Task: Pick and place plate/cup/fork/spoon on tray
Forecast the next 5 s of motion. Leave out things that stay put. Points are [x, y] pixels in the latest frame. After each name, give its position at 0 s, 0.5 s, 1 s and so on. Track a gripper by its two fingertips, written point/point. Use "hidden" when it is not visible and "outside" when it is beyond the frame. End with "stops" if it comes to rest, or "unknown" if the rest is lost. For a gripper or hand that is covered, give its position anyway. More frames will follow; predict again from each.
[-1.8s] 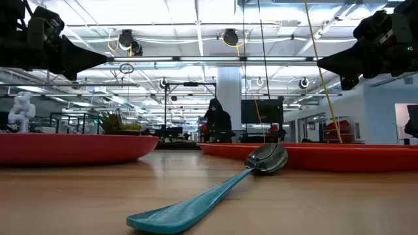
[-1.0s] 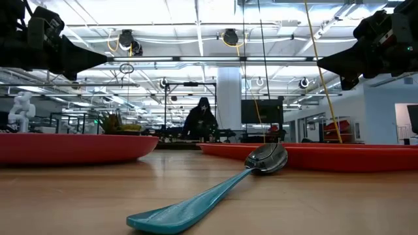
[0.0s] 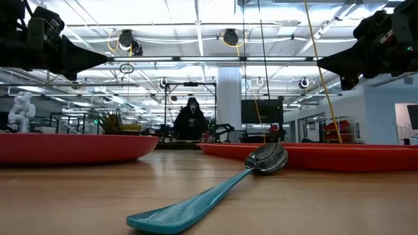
robot's right gripper: [320, 73]/[320, 73] [320, 73]/[320, 73] [320, 73]/[320, 73] [319, 72]/[319, 72] [318, 53]/[317, 53] [285, 28]/[283, 35] [223, 46]/[221, 51] [179, 86]/[175, 87] [154, 112]/[149, 108] [148, 125]/[144, 117] [155, 148]/[149, 138]

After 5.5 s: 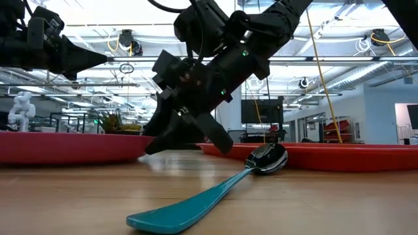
red round plate: [69, 148] [118, 132] [178, 117] [247, 120] [282, 128] [279, 132] [280, 133] [278, 141] stops
robot's right gripper: [148, 150]/[144, 141] [157, 141]/[157, 141] [217, 116]/[217, 116] [275, 113]/[275, 113] [285, 122]/[285, 122] [286, 128]/[286, 128] [284, 127]/[284, 127] [285, 128]/[284, 128] [284, 126]/[283, 125] [292, 95]/[292, 95] [342, 116]/[343, 114]

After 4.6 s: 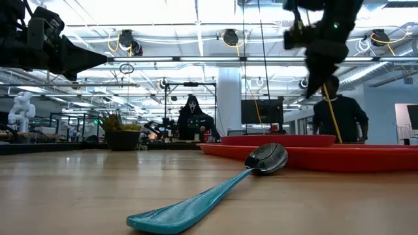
red round plate: [278, 143] [278, 143] [278, 143] [278, 143] [278, 143] [278, 143] [277, 143] [269, 143] [261, 144] [260, 144] [247, 144]
red rectangular tray: [323, 157] [323, 157] [323, 157] [323, 157] [323, 157] [323, 157] [322, 157] [316, 157] [311, 157] [307, 158] [295, 159]
metal spoon with teal handle: [213, 192] [213, 192] [213, 192] [213, 192] [213, 192] [213, 192] [212, 192] [210, 193] [208, 194] [207, 194] [200, 197]
robot's right gripper: [308, 99]/[308, 98] [349, 122]/[350, 120] [351, 124]/[354, 122] [347, 125]/[351, 124] [354, 137]/[359, 136] [361, 146]/[366, 145] [358, 148]/[363, 147] [353, 147]/[354, 147] [335, 146]/[337, 146] [328, 146]/[329, 145] [303, 146]/[304, 145]

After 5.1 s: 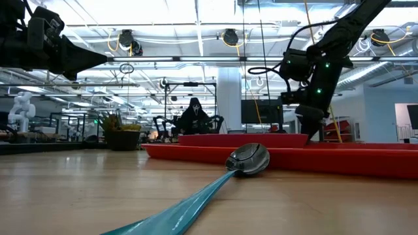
red round plate: [243, 144] [235, 144] [229, 144] [228, 144] [228, 144] [228, 144] [227, 144] [227, 144] [224, 144] [218, 144] [204, 144]
red rectangular tray: [293, 159] [282, 158] [277, 157] [276, 157] [276, 157] [275, 157] [275, 157] [275, 157] [271, 157] [263, 156] [252, 155]
robot's right gripper: [300, 143]/[300, 143] [282, 140]/[282, 140] [263, 129]/[263, 129] [328, 116]/[330, 116] [364, 122]/[375, 122] [383, 128]/[402, 127] [398, 152]/outside [391, 157]/[410, 157] [383, 156]/[396, 155] [365, 154]/[373, 152] [335, 148]/[342, 147]

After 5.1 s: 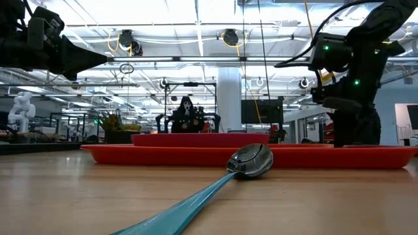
red round plate: [201, 144] [192, 144] [192, 144] [195, 144] stops
red rectangular tray: [250, 155] [241, 156] [240, 156] [244, 156] stops
robot's right gripper: [336, 148]/[342, 147] [327, 154]/[332, 152] [328, 154]/[335, 153] [334, 155]/[346, 154] [334, 155]/[347, 155] [329, 141]/[341, 142] [314, 119]/[324, 124] [263, 36]/[261, 49] [246, 13]/[238, 24] [242, 23]/[232, 30] [242, 50]/[236, 54]

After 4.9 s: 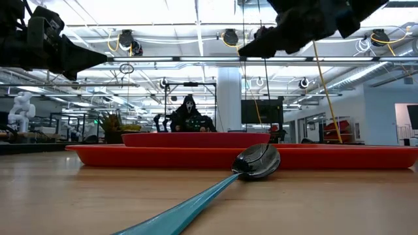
robot's left gripper: [107, 58]/[107, 58] [106, 42]/[106, 42] [95, 37]/[93, 33] [78, 33]/[67, 31] outside outside outside outside outside outside outside
robot's right gripper: [249, 47]/[239, 52] [232, 37]/[233, 41] [235, 53]/[235, 55] [234, 53]/[237, 57] [237, 62]/[243, 67] [237, 58]/[242, 67] stops

